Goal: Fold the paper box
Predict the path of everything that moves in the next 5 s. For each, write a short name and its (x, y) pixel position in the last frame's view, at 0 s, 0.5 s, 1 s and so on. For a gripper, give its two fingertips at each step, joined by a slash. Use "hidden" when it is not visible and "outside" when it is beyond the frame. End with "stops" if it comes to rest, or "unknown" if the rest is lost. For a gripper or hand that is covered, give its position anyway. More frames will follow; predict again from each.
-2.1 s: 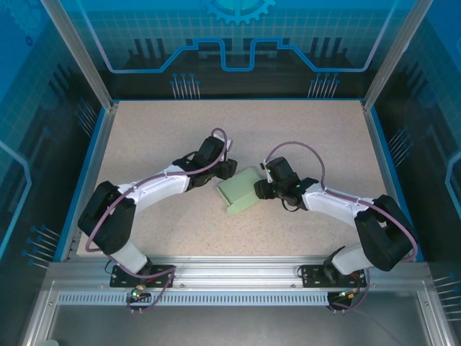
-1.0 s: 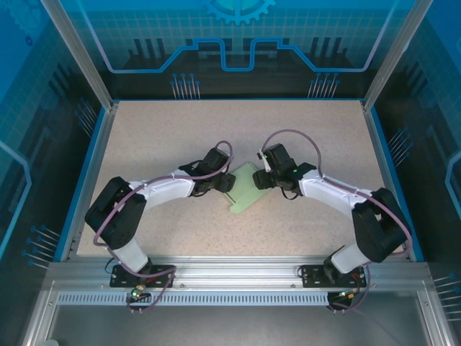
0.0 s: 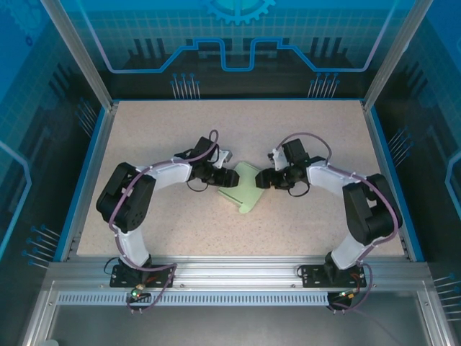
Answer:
light green paper box: (243, 187) (245, 187) (246, 187) (246, 185) (247, 182) (249, 180) stops
robot's left gripper: (226, 182)/(237, 183) (225, 183)/(238, 183) (227, 183)/(235, 183) (228, 185)/(234, 184) (230, 183)/(235, 183) (231, 183)/(238, 181) (233, 183)/(241, 182) (233, 185)/(242, 184) (221, 189)/(234, 192) (234, 196)/(248, 204) (241, 187)/(257, 196)
robot's right gripper: (257, 184)/(268, 185) (261, 178)/(273, 180) (254, 187)/(264, 189) (250, 184)/(258, 186) (250, 179)/(256, 181) (253, 178)/(259, 179) (250, 172)/(257, 173) (245, 172)/(251, 172) stops

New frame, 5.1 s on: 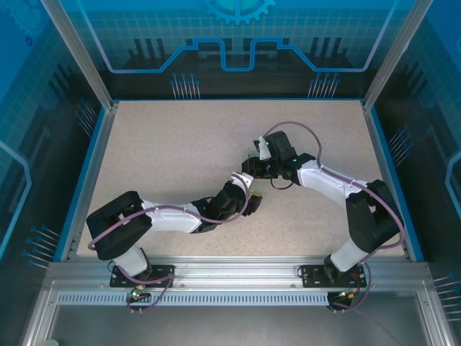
light green paper box: (250, 179) (249, 179) (249, 179) (248, 179) (243, 175) (238, 172) (238, 171) (240, 172) (240, 172) (246, 174) (246, 177)
robot's left gripper: (241, 186)/(257, 195) (239, 182)/(255, 191) (239, 180)/(253, 187) (237, 184)/(246, 189) (230, 177)/(238, 182) (222, 174)/(228, 180) (223, 175)/(228, 182) (223, 176)/(228, 183) (223, 174)/(228, 181) (229, 175)/(233, 182) (229, 176)/(234, 183)
robot's right gripper: (242, 171)/(249, 171) (243, 170)/(249, 170) (242, 170)/(249, 171) (242, 168)/(251, 169) (258, 153)/(269, 151) (262, 151)/(270, 141) (258, 155)/(262, 145) (258, 154)/(259, 152) (258, 152)/(258, 152) (266, 158)/(266, 158) (267, 161)/(268, 161)

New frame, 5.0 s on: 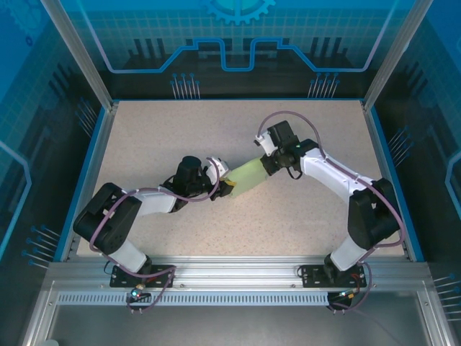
robot's left gripper: (229, 176)/(234, 183) (226, 172)/(235, 183) (217, 167)/(228, 177) (219, 175)/(223, 179) (221, 176)/(223, 178) (223, 177)/(224, 177) (225, 174)/(225, 174) (226, 172)/(226, 172) (225, 171)/(226, 170) (225, 173)/(225, 173) (225, 178)/(227, 178)

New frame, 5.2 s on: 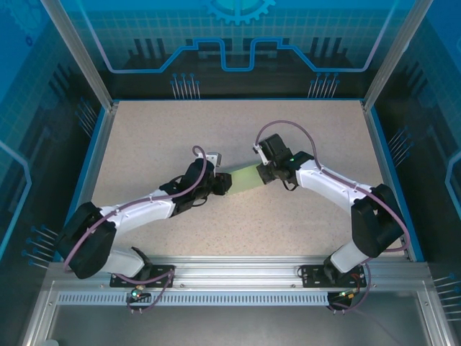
robot's left gripper: (222, 177)/(229, 178) (210, 168)/(223, 168) (214, 173)/(227, 171) (215, 174)/(228, 172) (216, 175)/(230, 173) (221, 178)/(234, 177) (220, 178)/(234, 177) (220, 177)/(235, 177) (221, 178)/(235, 178) (220, 173)/(234, 174) (225, 181)/(233, 180)

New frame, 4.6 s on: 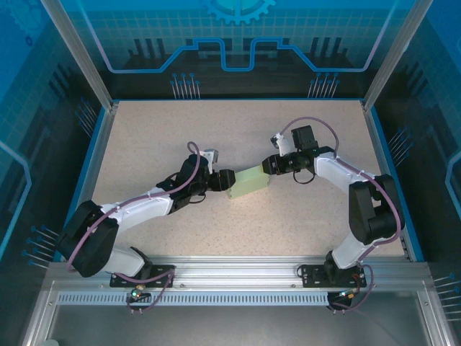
light green paper box: (248, 181) (250, 181) (249, 175) (244, 149) (243, 151) (243, 157) (243, 161) stops
robot's left gripper: (220, 176)/(233, 175) (227, 180)/(233, 180) (227, 172)/(233, 172) (222, 141)/(229, 140) (221, 147)/(229, 146) (222, 166)/(231, 164) (212, 162)/(226, 162) (171, 150)/(197, 151) (150, 160)/(175, 158) (149, 164)/(173, 163) (153, 162)/(176, 163)
robot's right gripper: (262, 168)/(268, 167) (263, 168)/(269, 167) (263, 165)/(269, 164) (257, 139)/(262, 139) (256, 146)/(263, 146) (256, 164)/(264, 163) (269, 161)/(280, 158) (299, 145)/(325, 141) (309, 167)/(335, 167) (304, 163)/(330, 161) (298, 165)/(322, 161)

